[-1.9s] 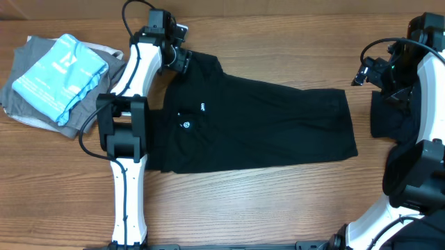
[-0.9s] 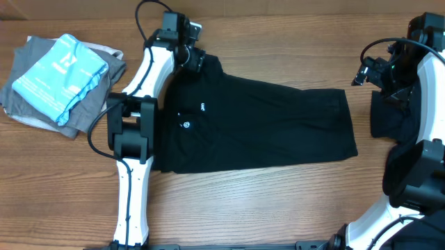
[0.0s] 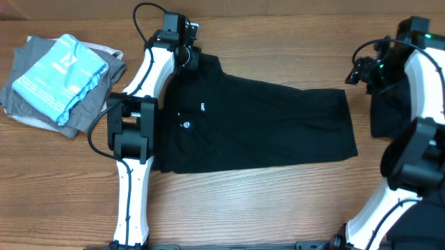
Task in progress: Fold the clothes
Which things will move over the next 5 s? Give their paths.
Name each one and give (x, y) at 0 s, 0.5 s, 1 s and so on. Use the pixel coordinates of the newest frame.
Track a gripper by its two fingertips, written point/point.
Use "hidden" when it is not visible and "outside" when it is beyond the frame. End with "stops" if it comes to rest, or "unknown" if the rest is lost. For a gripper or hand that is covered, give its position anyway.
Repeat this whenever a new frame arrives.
robot's left gripper: (193, 59)/(195, 59) (191, 61)/(196, 61) (190, 62)/(196, 62) (190, 62)/(196, 63) (189, 62)/(195, 63) (188, 64)/(193, 64) (189, 66)/(190, 66) (187, 65)/(193, 66) (189, 65)/(190, 65) (186, 71)/(186, 71) (174, 75)/(174, 75)
robot's right gripper: (345, 84)/(365, 93) (334, 94)/(350, 101) (321, 103)/(337, 110) (328, 106)/(329, 106) (332, 84)/(336, 86) (331, 78)/(333, 78) (330, 78)/(330, 78) (324, 82)/(334, 86) (328, 83)/(328, 83) (330, 84)/(330, 85) (337, 89)/(337, 89)

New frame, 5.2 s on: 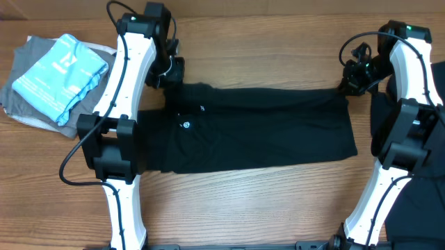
black t-shirt: (244, 128) (246, 135) (248, 137) (247, 140) (247, 140) (246, 141) (245, 142) stops
robot's left gripper: (174, 88)/(174, 88) (169, 103)/(169, 103) (173, 136)/(173, 136) (171, 156)/(171, 156) (164, 161)/(173, 161) (168, 113)/(171, 113) (212, 128)/(212, 128) (208, 143)/(208, 143) (207, 145)/(207, 145) (204, 144)/(204, 144) (188, 149)/(189, 149)
robot's right gripper: (337, 95)/(337, 95) (342, 106)/(342, 106) (345, 119)/(345, 119) (345, 136)/(345, 136) (339, 140)/(354, 148) (348, 114)/(361, 120) (330, 134)/(330, 134) (334, 152)/(334, 152) (337, 157)/(343, 160) (336, 154)/(348, 159) (342, 135)/(357, 142)

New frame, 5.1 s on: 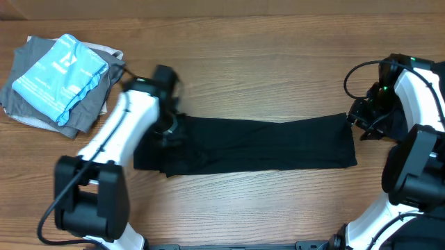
black t-shirt: (243, 144) (246, 143) (248, 143) (248, 143) (245, 143) (240, 142) (234, 142) stops
robot's left gripper: (177, 144)/(180, 144) (139, 145)/(153, 139) (125, 149)/(157, 135) stops
robot's right gripper: (344, 132)/(360, 140) (333, 140)/(353, 151) (338, 145)/(340, 145) (366, 131)/(367, 131) (355, 124)/(357, 125) (304, 126)/(305, 126) (266, 139)/(268, 140) (249, 135)/(268, 137) (265, 133)/(283, 135) (248, 154)/(254, 154) (244, 148)/(249, 149)

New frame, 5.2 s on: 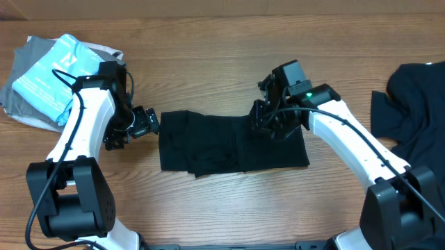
black t-shirt: (232, 142) (232, 142) (232, 142) (232, 142) (232, 142) (232, 142) (277, 137) (296, 135) (284, 134) (273, 133) (269, 135)
robot's right gripper: (244, 128)/(249, 129) (233, 130)/(238, 130) (269, 111)/(279, 114) (304, 122)/(320, 127) (291, 143)/(304, 147) (296, 147)/(297, 147) (345, 123)/(345, 123) (347, 118)/(347, 118) (305, 121)/(305, 121) (277, 122)/(277, 122) (256, 126)/(259, 126)

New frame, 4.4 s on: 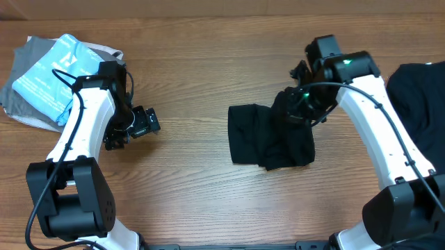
robot's left gripper: (124, 147)/(156, 133) (124, 147)/(156, 133) (124, 147)/(156, 133) (124, 147)/(156, 133) (124, 147)/(156, 133) (124, 147)/(156, 133) (124, 147)/(156, 133) (124, 147)/(156, 133) (124, 147)/(156, 133) (124, 147)/(156, 133) (145, 133)/(166, 121)
robot's right gripper: (282, 122)/(282, 122) (257, 123)/(260, 123) (242, 132)/(256, 132) (268, 127)/(269, 127) (260, 141)/(260, 141) (244, 160)/(244, 160) (239, 115)/(240, 115) (238, 116)/(239, 116) (254, 92)/(264, 95) (317, 70)/(338, 87) (322, 69)/(343, 87)

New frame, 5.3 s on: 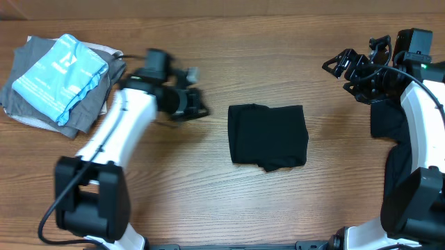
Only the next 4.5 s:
robot's left gripper: (215, 111)/(215, 111) (307, 113)/(307, 113) (304, 149)/(304, 149) (309, 130)/(309, 130) (287, 111)/(287, 111) (276, 107)/(278, 107) (245, 105)/(248, 106) (231, 131)/(255, 133) (234, 101)/(247, 104) (235, 81)/(241, 82)

